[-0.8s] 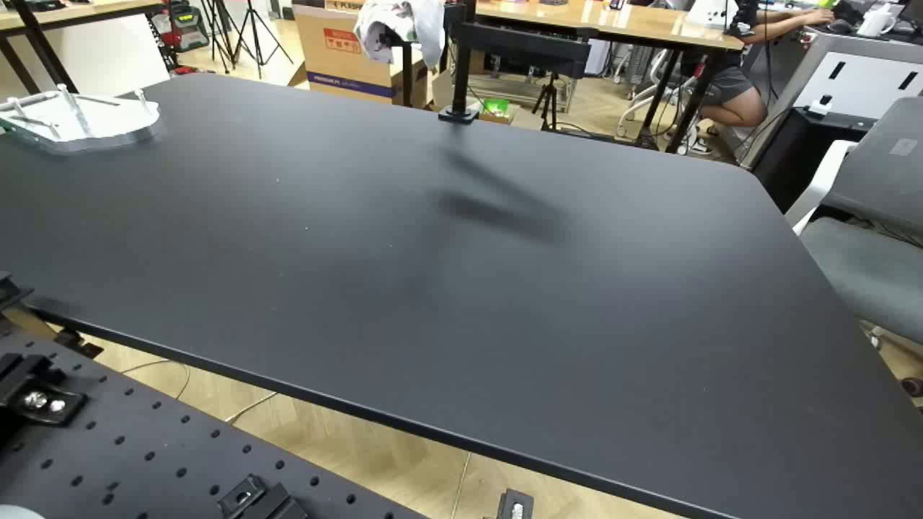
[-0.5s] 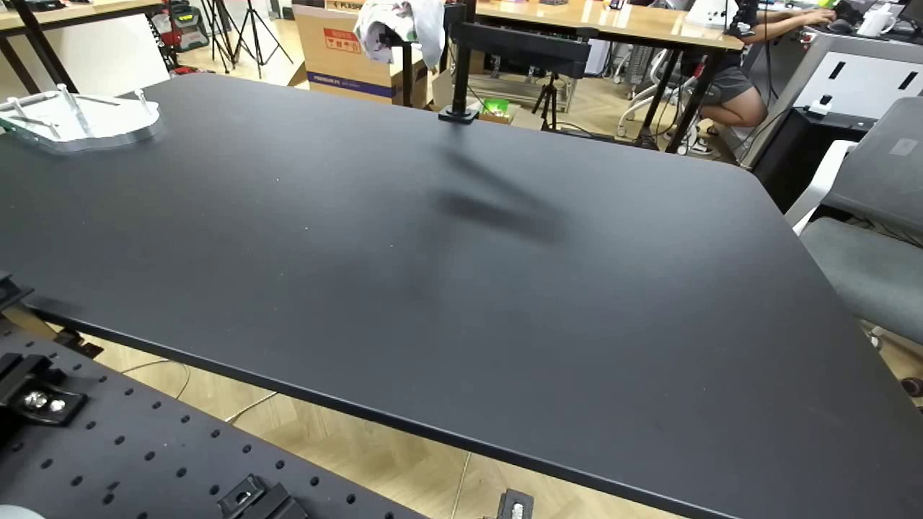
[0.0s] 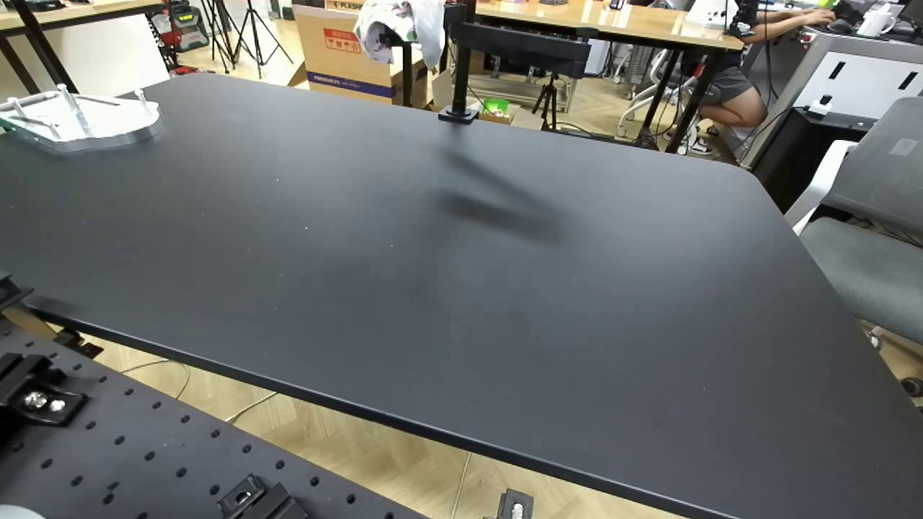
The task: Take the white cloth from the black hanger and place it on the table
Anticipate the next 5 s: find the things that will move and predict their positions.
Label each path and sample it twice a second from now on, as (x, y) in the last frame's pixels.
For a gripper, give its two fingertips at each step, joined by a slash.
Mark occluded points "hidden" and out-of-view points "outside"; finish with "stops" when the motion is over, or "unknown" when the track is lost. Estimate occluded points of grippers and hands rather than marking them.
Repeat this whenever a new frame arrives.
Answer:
white patterned cloth: (399, 24) (399, 24) (399, 24) (399, 24) (399, 24) (399, 24) (399, 24) (401, 23) (363, 22) (313, 45) (298, 93)

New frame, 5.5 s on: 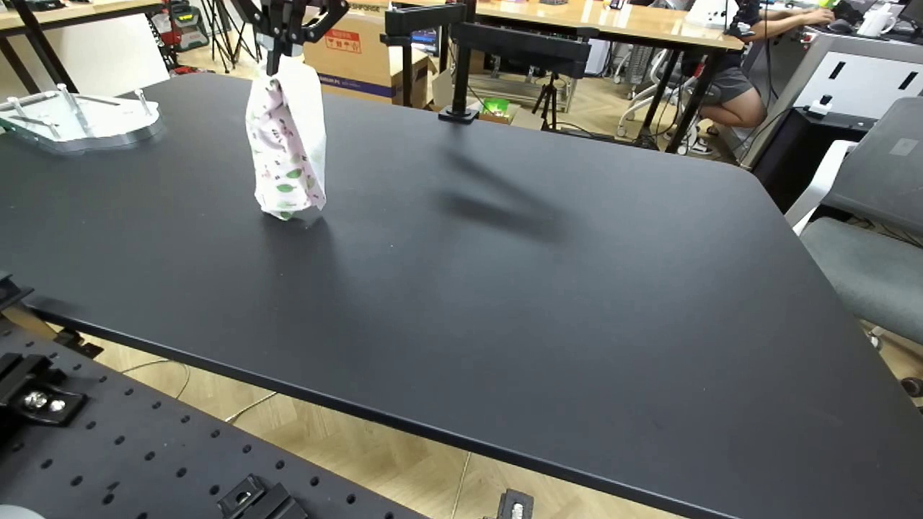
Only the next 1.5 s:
white patterned cloth: (287, 140) (313, 159) (340, 179) (358, 192)
black robot gripper: (271, 75)/(284, 72) (281, 77)/(313, 69) (291, 79)/(341, 66) (297, 81)/(361, 63)

